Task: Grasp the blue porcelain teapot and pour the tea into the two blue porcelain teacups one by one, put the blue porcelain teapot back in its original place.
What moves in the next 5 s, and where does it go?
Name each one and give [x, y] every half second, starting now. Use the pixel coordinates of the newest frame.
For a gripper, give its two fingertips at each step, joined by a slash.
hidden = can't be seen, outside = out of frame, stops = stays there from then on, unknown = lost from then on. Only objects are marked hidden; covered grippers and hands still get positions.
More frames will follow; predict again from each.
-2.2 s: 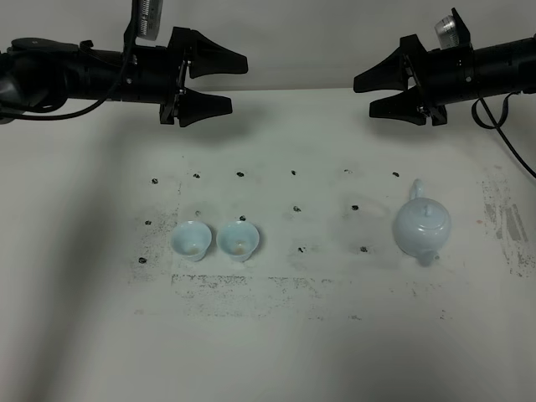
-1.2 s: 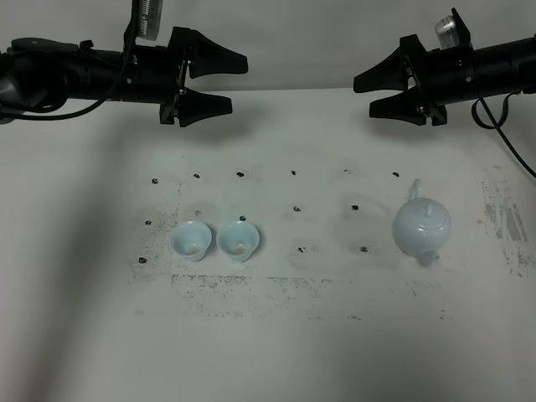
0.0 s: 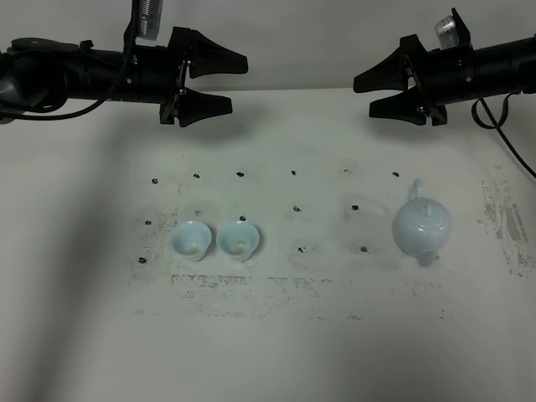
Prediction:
left gripper: [248, 65]/[232, 106] [232, 71]/[211, 108] [120, 119]/[65, 129] [74, 93]/[9, 98] outside outside outside outside outside outside outside
right gripper: [354, 85]/[369, 110] [354, 85]/[369, 110] [354, 85]/[369, 110] [354, 85]/[370, 111] [354, 86]/[370, 111] [354, 87]/[370, 112] [355, 88]/[371, 113] [366, 84]/[387, 103] [397, 75]/[426, 84] [469, 73]/[514, 76] [431, 132]/[476, 131]

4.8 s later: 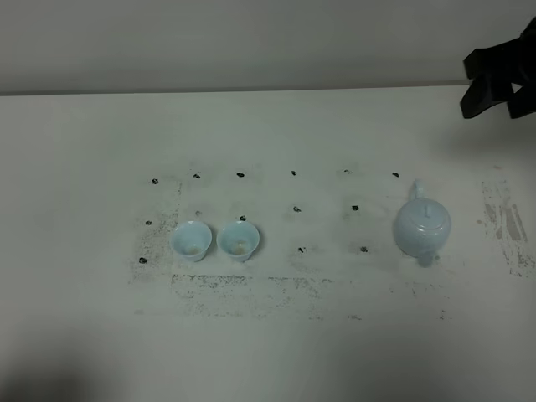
right gripper: [464, 114]/[512, 115] [383, 159]/[422, 155] [358, 173]/[394, 173] [363, 183]/[398, 181] [370, 192]/[405, 187] [380, 199]/[416, 191] [380, 180]/[416, 170] [398, 174]/[420, 168] [427, 179]/[443, 170] [436, 178]/[452, 171] [438, 176]/[453, 171]

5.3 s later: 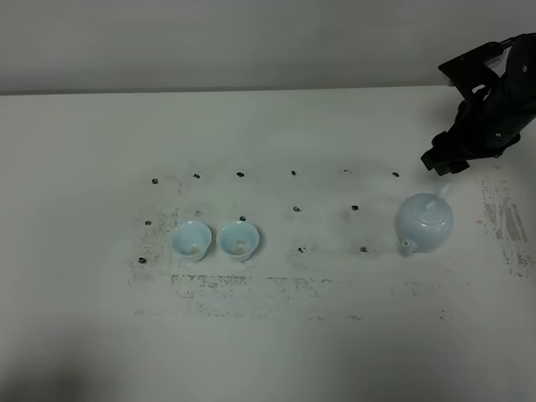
pale blue porcelain teapot: [425, 222] [427, 223] [428, 225] [425, 228] [425, 229] [425, 229] [426, 229] [428, 231] stops
right gripper: [440, 174]/[454, 172] [447, 192]/[471, 184] [452, 206]/[489, 194] [449, 209]/[488, 199] [459, 204]/[498, 193] [466, 203]/[506, 192] [473, 206]/[514, 196] [479, 209]/[521, 200] [485, 213]/[529, 205] [490, 218]/[533, 213] [494, 224]/[534, 221]

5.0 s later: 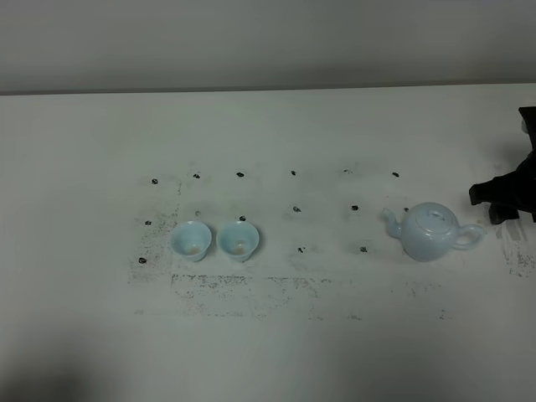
pale blue porcelain teapot: [430, 232] [429, 234] [425, 236] [423, 237] [423, 237] [421, 239] stops
right gripper: [494, 224]/[534, 221] [478, 237]/[519, 237] [463, 246]/[504, 246] [470, 255]/[512, 253] [470, 265]/[512, 264] [452, 269]/[493, 269] [451, 276]/[492, 276] [434, 265]/[478, 262] [422, 257]/[465, 254] [416, 264]/[454, 262] [414, 271]/[446, 269]

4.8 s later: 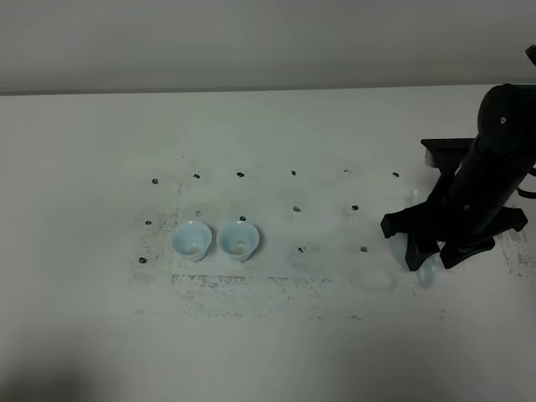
pale blue porcelain teapot: [420, 240] [420, 240] [420, 240] [421, 239] [423, 238] [421, 222] [399, 175] [330, 141] [256, 149] [229, 156] [233, 159]
right gripper: [413, 270]/[447, 268] [416, 273]/[444, 271] [420, 277]/[441, 275] [425, 274]/[442, 272] [432, 267]/[447, 264] [434, 250]/[447, 247] [417, 207]/[427, 204] [360, 166]/[366, 164] [288, 161]/[293, 164] [263, 161]/[268, 164] [266, 161]/[271, 164]

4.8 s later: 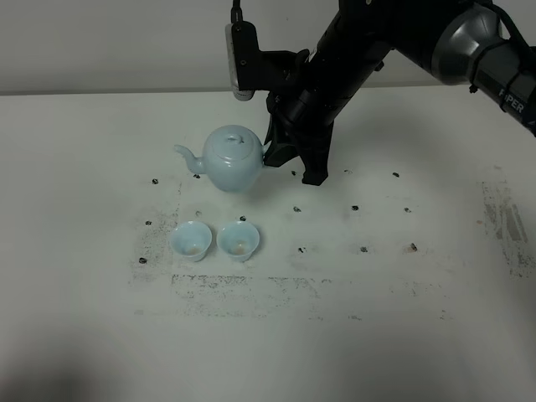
pale blue porcelain teapot: [231, 158] [236, 160] [243, 168] [228, 168] [221, 172] [212, 170] [213, 164] [216, 161] stops
right gripper: [265, 162]/[270, 165] [269, 160]/[274, 163] [273, 159]/[278, 163] [253, 151]/[258, 155] [239, 148]/[245, 152] [226, 143]/[231, 146] [223, 139]/[229, 141] [226, 136]/[232, 139] stops

